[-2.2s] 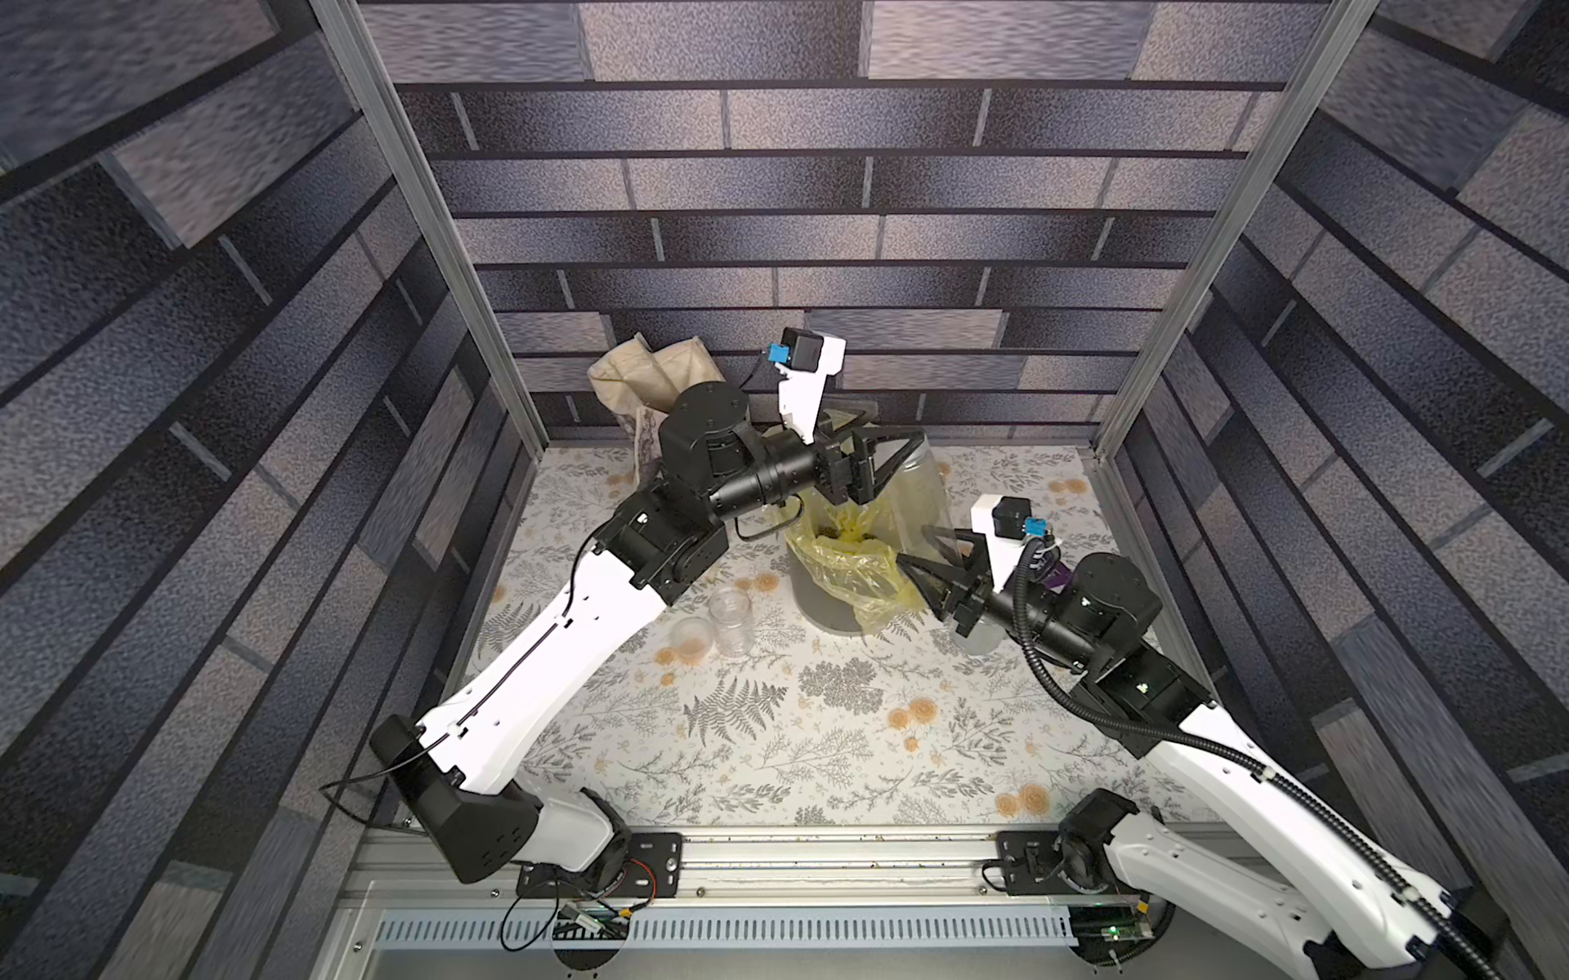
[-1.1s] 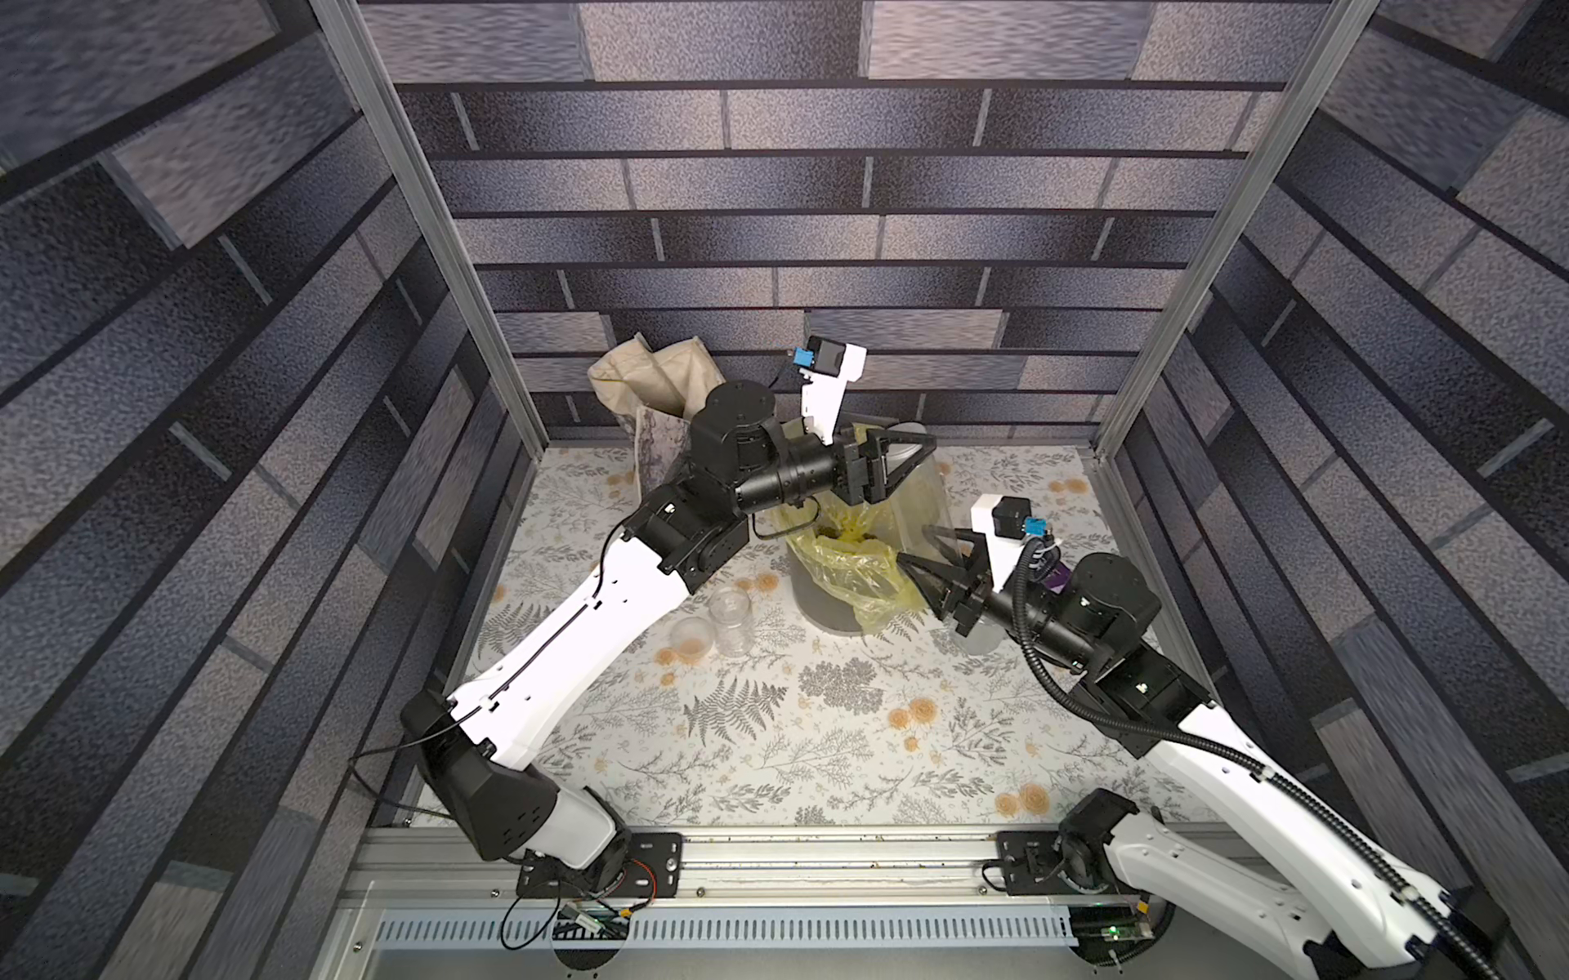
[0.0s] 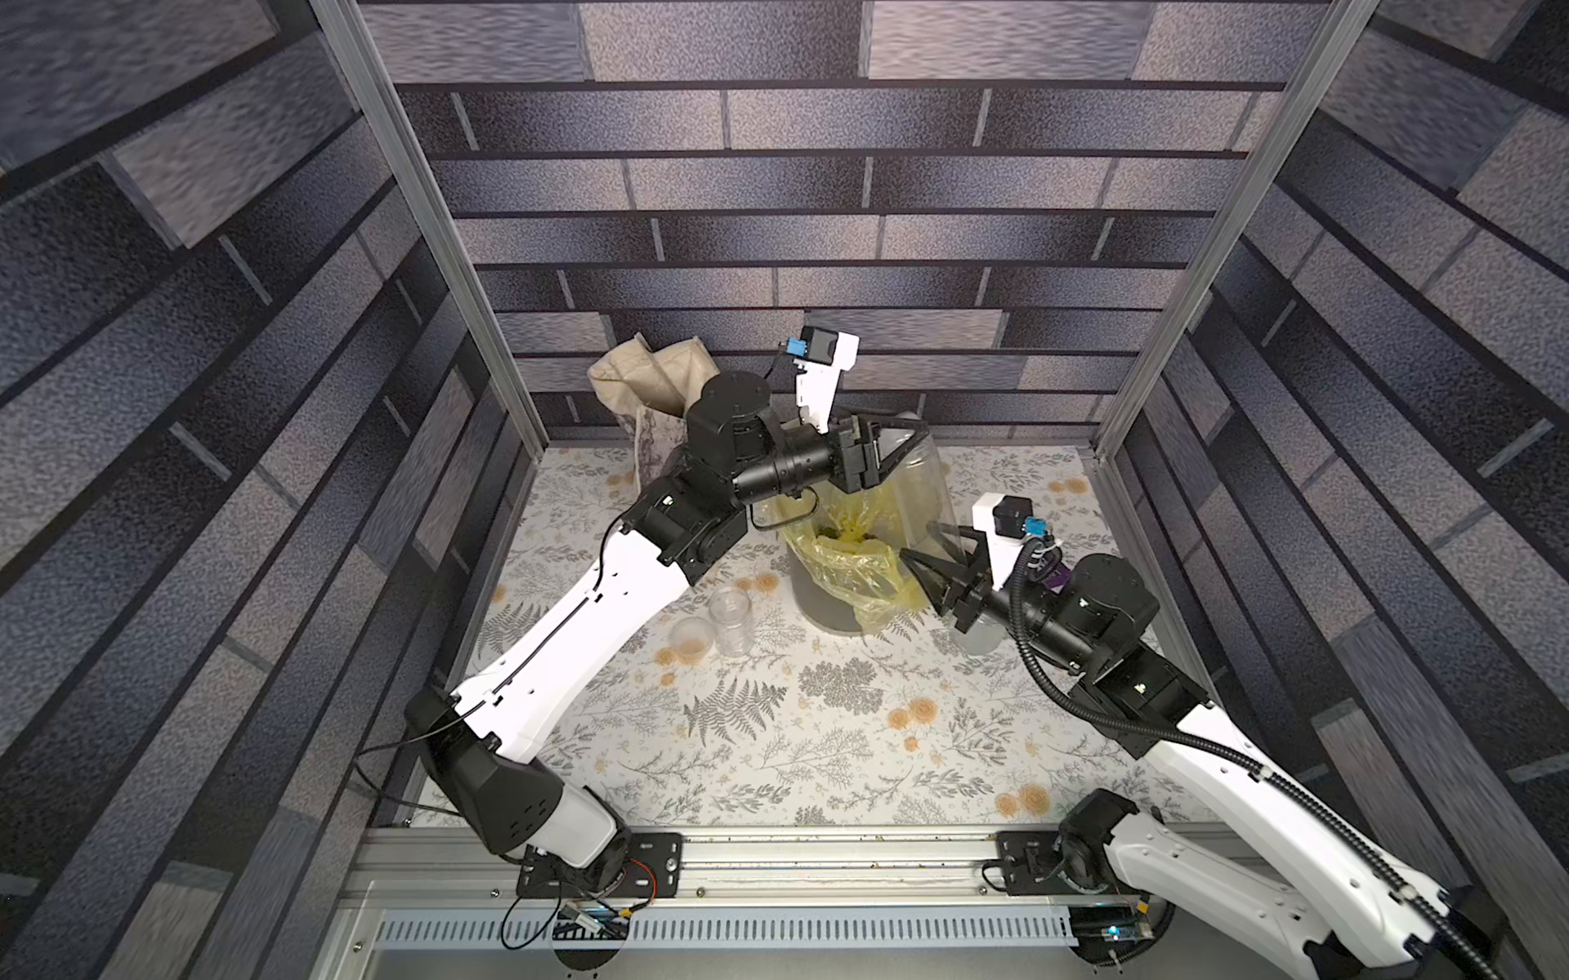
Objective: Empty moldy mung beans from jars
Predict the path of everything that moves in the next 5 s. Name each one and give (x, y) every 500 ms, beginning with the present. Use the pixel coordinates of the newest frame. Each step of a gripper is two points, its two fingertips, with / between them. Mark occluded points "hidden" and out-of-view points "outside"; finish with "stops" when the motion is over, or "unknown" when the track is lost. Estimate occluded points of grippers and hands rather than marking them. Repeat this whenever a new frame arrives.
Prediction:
clear plastic jar: (919, 497) (921, 502) (924, 506) (914, 522) (899, 523) (895, 513) (885, 519) (877, 526) (873, 531) (884, 530) (887, 532)
robot's left gripper: (896, 417)/(924, 426) (901, 419)/(931, 428) (906, 424)/(937, 431) (894, 461)/(929, 471) (862, 479)/(892, 486) (868, 492)/(893, 499) (865, 493)/(888, 499) (847, 507)/(876, 511) (839, 515)/(867, 518) (842, 519)/(860, 522) (838, 528)/(851, 530)
robot's right gripper: (902, 552)/(926, 527) (901, 552)/(925, 527) (903, 554)/(927, 530) (897, 579)/(917, 554) (874, 590)/(890, 565) (872, 575)/(892, 554) (870, 579)/(889, 559) (866, 585)/(886, 564) stops

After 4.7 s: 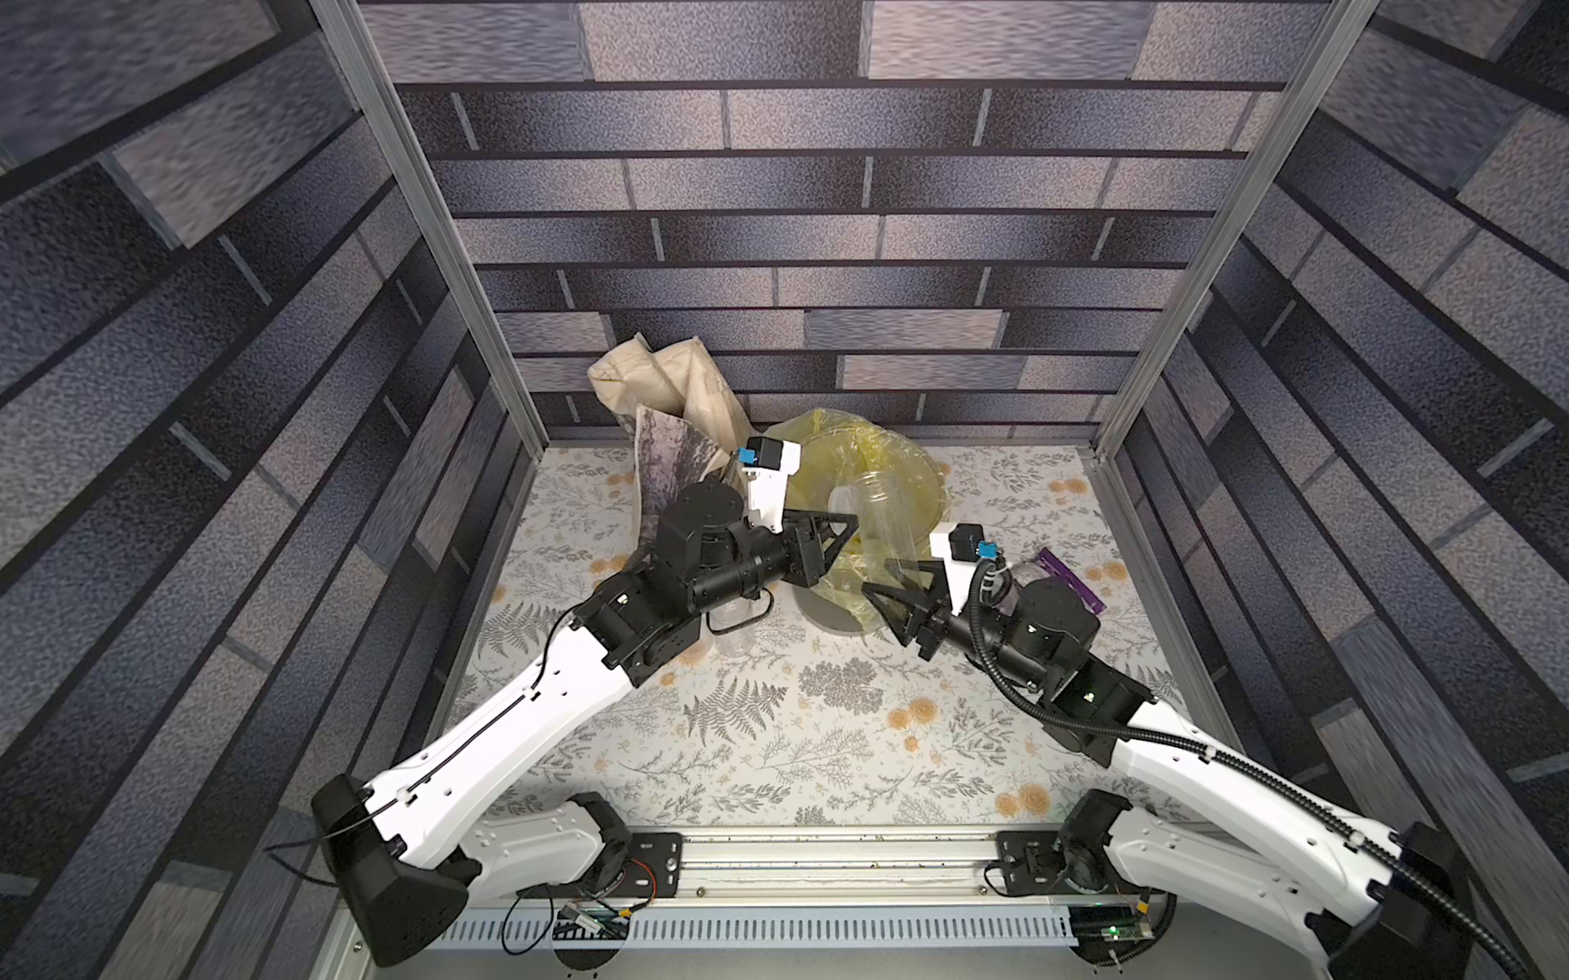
clear plastic jar: (887, 529) (887, 534) (896, 541) (915, 550) (934, 554) (949, 554) (964, 554) (973, 556) (971, 561) (982, 569) (990, 576)
robot's left gripper: (842, 522)/(858, 524) (834, 530)/(849, 532) (796, 559)/(835, 569) (800, 589)/(845, 612) (814, 611)/(858, 647) (800, 583)/(850, 618) (812, 583)/(861, 623) (820, 585)/(867, 626) (835, 576)/(881, 621) (878, 577)/(912, 616) (828, 549)/(868, 573)
robot's right gripper: (862, 589)/(883, 566) (861, 596)/(880, 572) (871, 599)/(893, 574) (901, 610)/(927, 587) (914, 611)/(940, 589) (927, 611)/(954, 589) (936, 612)/(964, 590) (944, 616)/(972, 594) (943, 618)/(971, 596) (946, 622)/(974, 600) (962, 632)/(991, 611)

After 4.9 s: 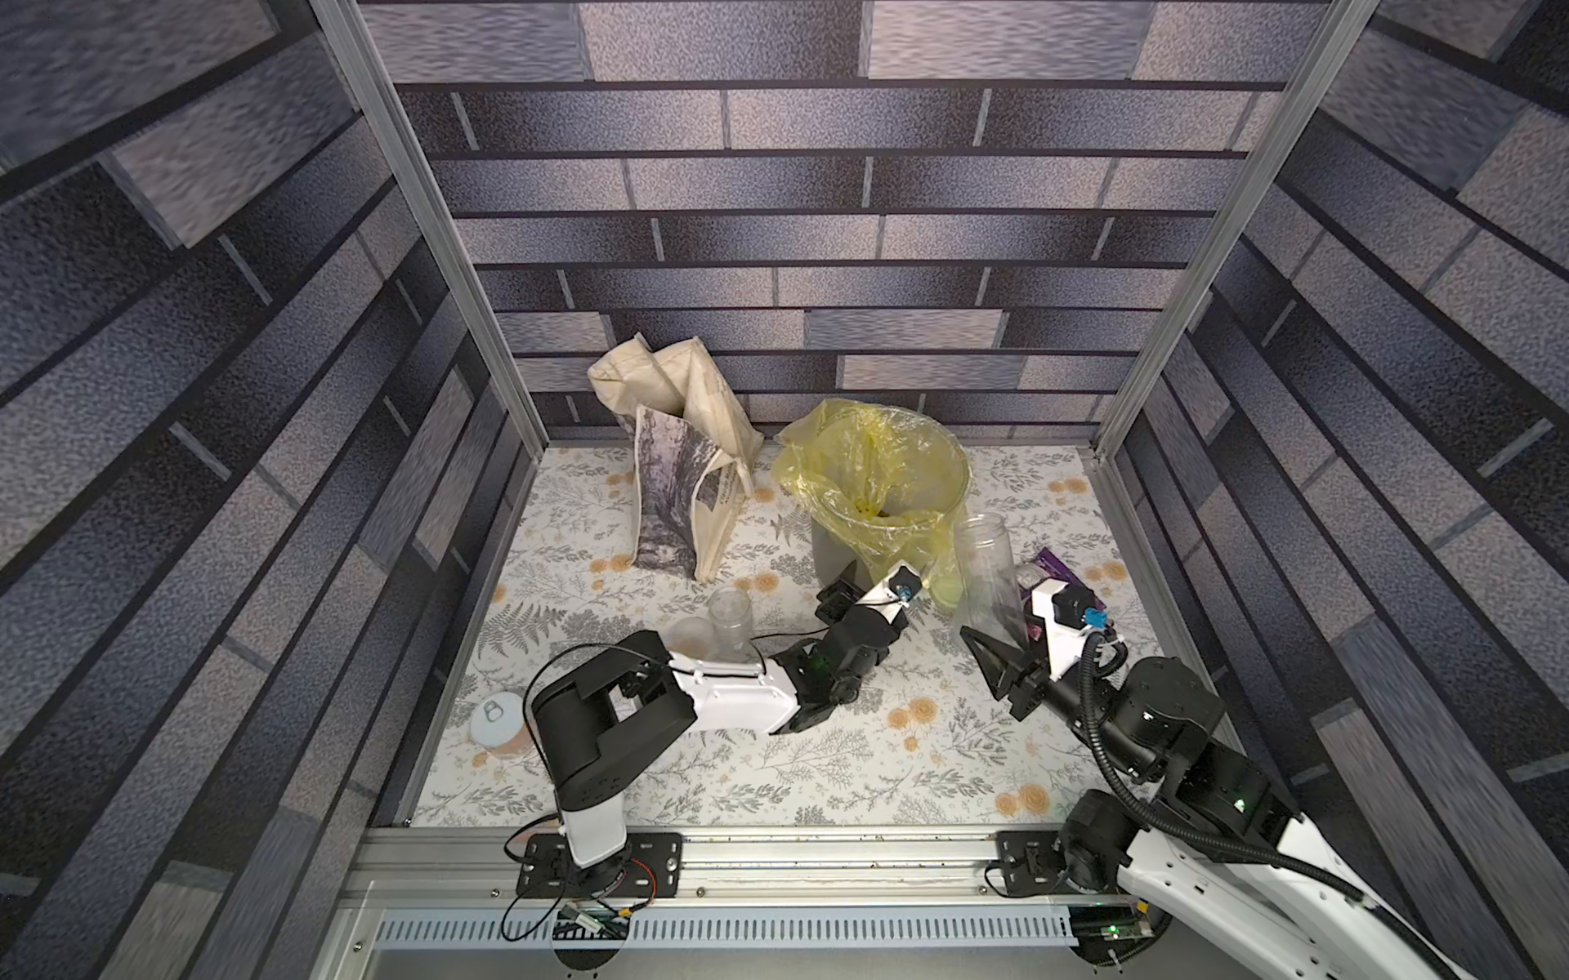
clear plastic jar: (990, 576) (991, 579) (999, 586) (1008, 586) (1011, 585) (1014, 583) (1008, 583) (1011, 581) stops
robot's left gripper: (851, 562)/(888, 589) (822, 553)/(872, 584) (841, 568)/(886, 605) (894, 602)/(916, 632) (894, 590)/(912, 611) (883, 577)/(898, 595) (890, 573)/(904, 591) (892, 560)/(907, 575) (895, 566)/(902, 573) (892, 564)/(899, 569) (839, 552)/(847, 558)
robot's right gripper: (960, 630)/(990, 609) (962, 633)/(991, 613) (970, 638)/(999, 617) (979, 641)/(1009, 621) (982, 639)/(1012, 620) (984, 640)/(1015, 621) (981, 639)/(1011, 620) (983, 637)/(1014, 618) (988, 635)/(1020, 617) stops

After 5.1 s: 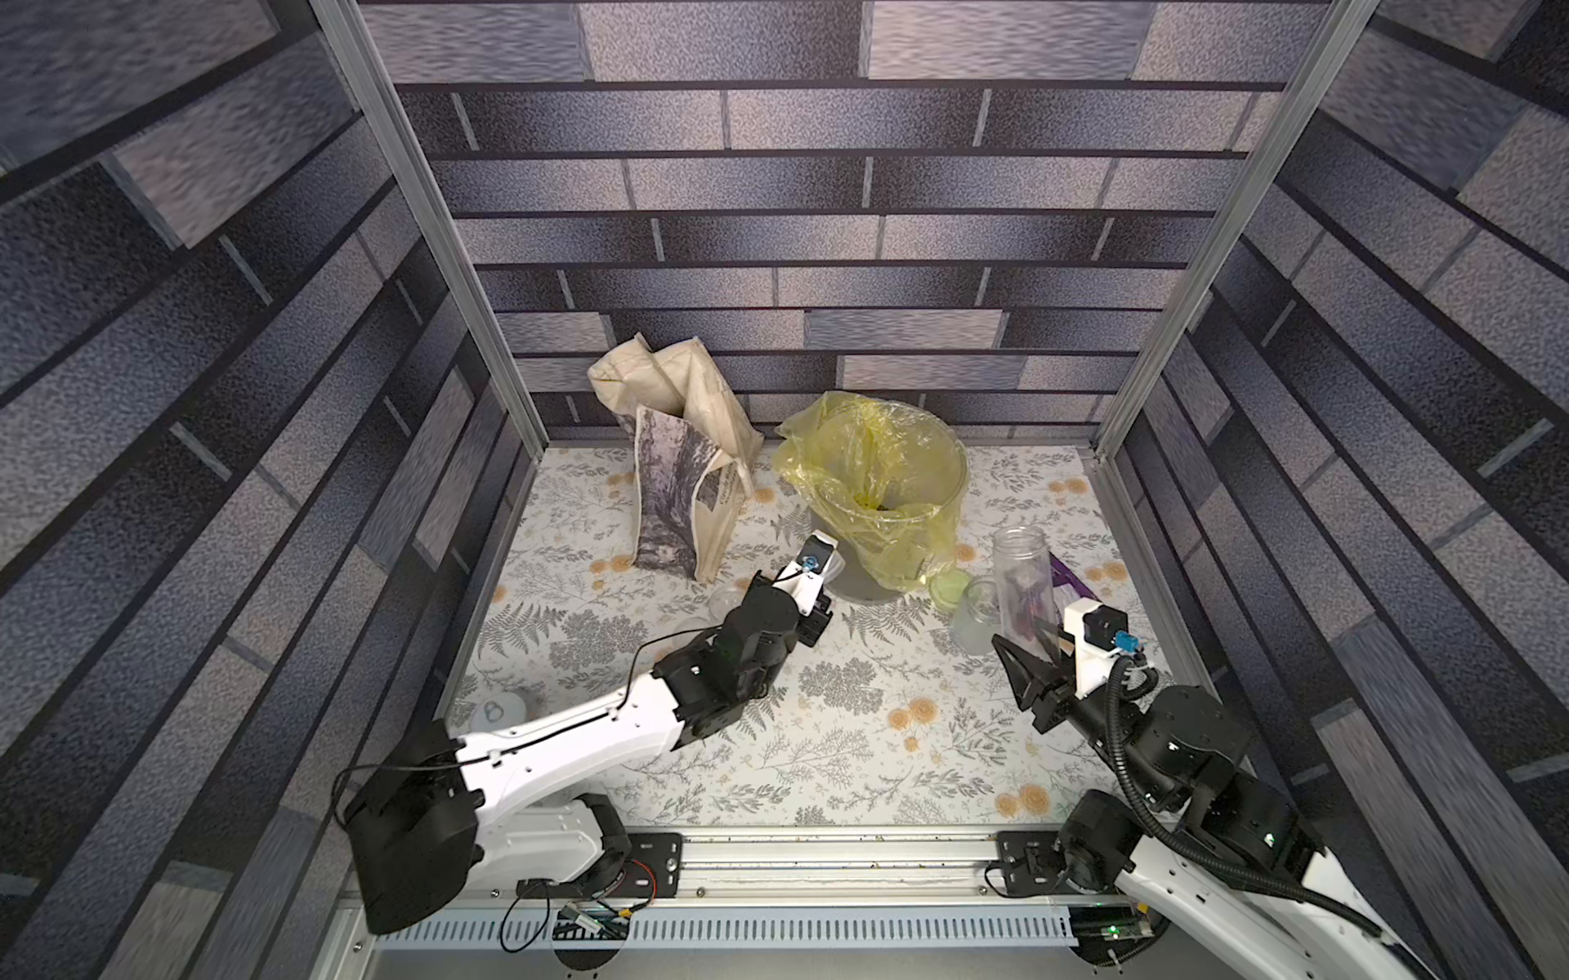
clear plastic jar: (1022, 586) (997, 573) (984, 554) (967, 538) (962, 518) (958, 510) (934, 520) (923, 527) (917, 526) (912, 522) (893, 503)
robot's left gripper: (811, 561)/(819, 566) (786, 662)/(793, 668) (779, 633)/(829, 673) (813, 525)/(874, 553) (881, 502)/(929, 520) (886, 498)/(928, 524) (909, 494)/(950, 520) (914, 489)/(944, 506) (925, 491)/(944, 500) (920, 488)/(938, 493) (876, 439)/(895, 436)
robot's right gripper: (993, 638)/(1025, 620) (965, 631)/(996, 613) (956, 608)/(988, 589) (942, 597)/(973, 576) (928, 576)/(958, 554) (930, 569)/(960, 547) (910, 582)/(938, 557) (903, 586)/(931, 562) (904, 583)/(932, 559) (902, 580)/(933, 554) (923, 571)/(972, 531)

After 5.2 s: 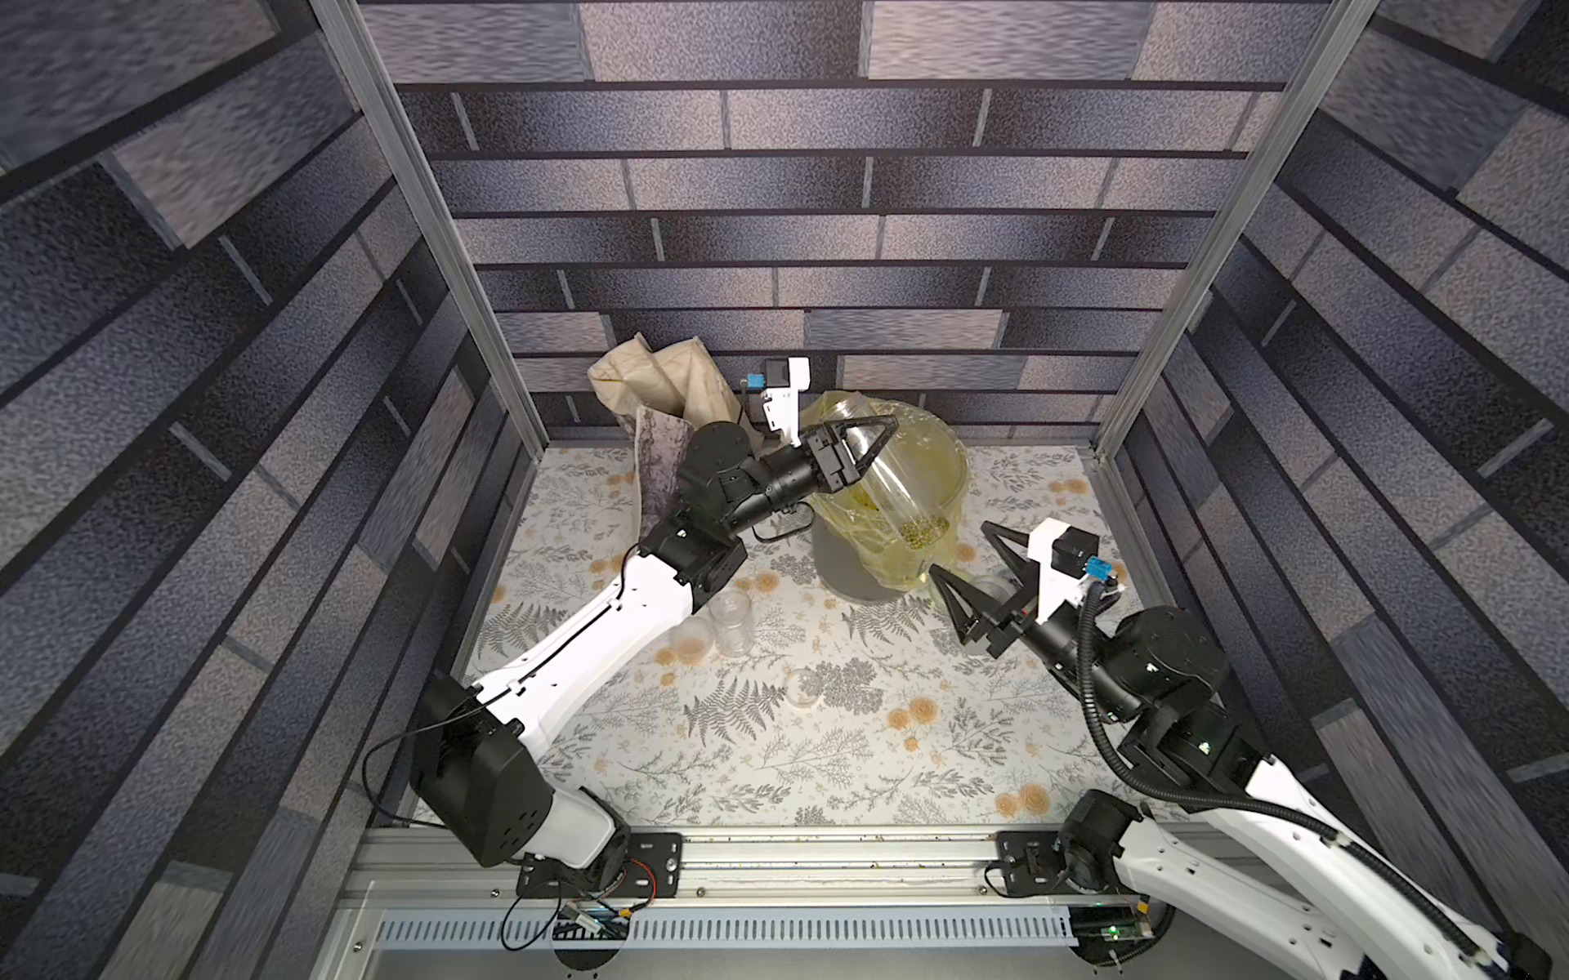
clear plastic jar: (890, 485) (917, 478) (927, 475) (934, 485) (932, 480) (928, 488) (925, 490) (904, 479) (901, 475) (902, 465) (909, 444)
robot's left gripper: (878, 426)/(896, 422) (903, 425)/(921, 422) (912, 419)/(925, 414) (921, 427)/(932, 421) (921, 430)/(929, 423) (917, 441)/(925, 433) (911, 441)/(920, 432) (808, 444)/(848, 429) (731, 471)/(788, 460) (726, 474)/(785, 468) (766, 480)/(831, 488)
robot's right gripper: (932, 568)/(981, 527) (925, 566)/(973, 521) (923, 543)/(967, 504) (915, 542)/(957, 504) (922, 532)/(953, 505) (911, 536)/(948, 501) (911, 526)/(940, 499) (897, 492)/(928, 469) (890, 468)/(923, 455) (909, 470)/(943, 457) (920, 452)/(955, 438)

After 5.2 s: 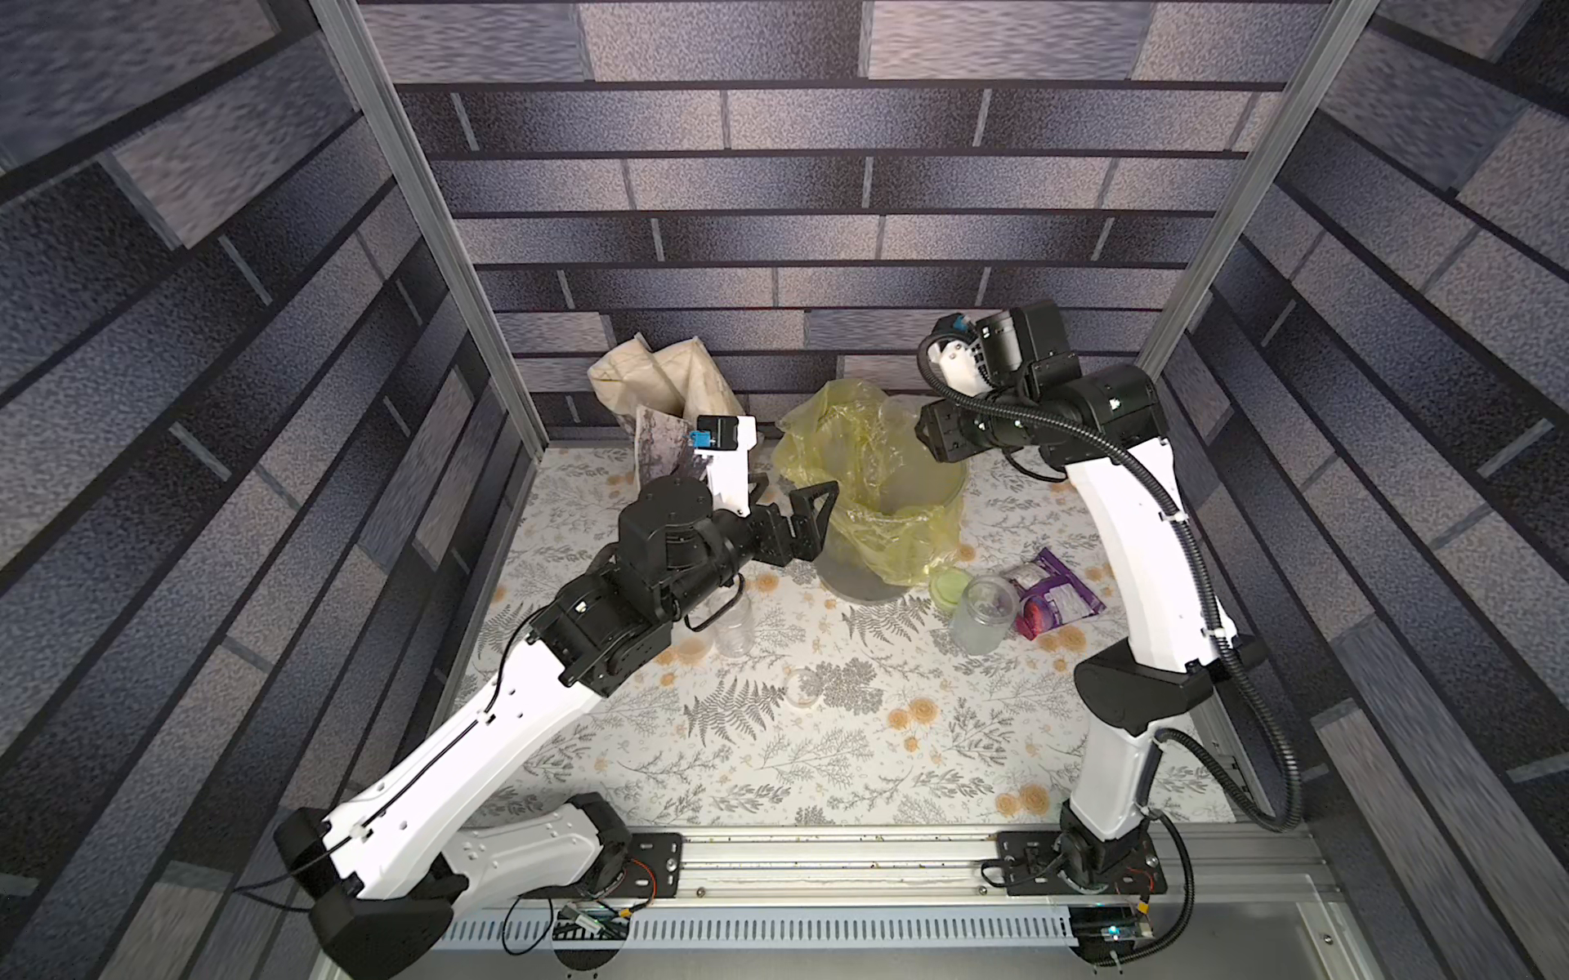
clear plastic jar: (912, 436) (908, 453) (923, 465) (937, 497) (963, 525) (986, 539) (982, 533) (966, 517) (945, 503) (925, 489) (905, 475)
robot's left gripper: (769, 480)/(837, 489) (771, 485)/(840, 496) (788, 481)/(862, 498) (859, 525)/(932, 550) (911, 519)/(980, 535) (926, 498)/(990, 506) (950, 485)/(984, 485) (971, 493)/(1011, 494) (989, 493)/(1014, 492) (970, 498)/(998, 500) (906, 485)/(937, 493)
robot's right gripper: (921, 430)/(957, 417) (915, 459)/(948, 448) (935, 449)/(971, 437) (954, 534)/(980, 518) (981, 571)/(1005, 548) (990, 581)/(1009, 555) (987, 577)/(1003, 550) (973, 563)/(989, 539) (970, 554)/(988, 530) (954, 566)/(977, 533) (958, 579)/(988, 535)

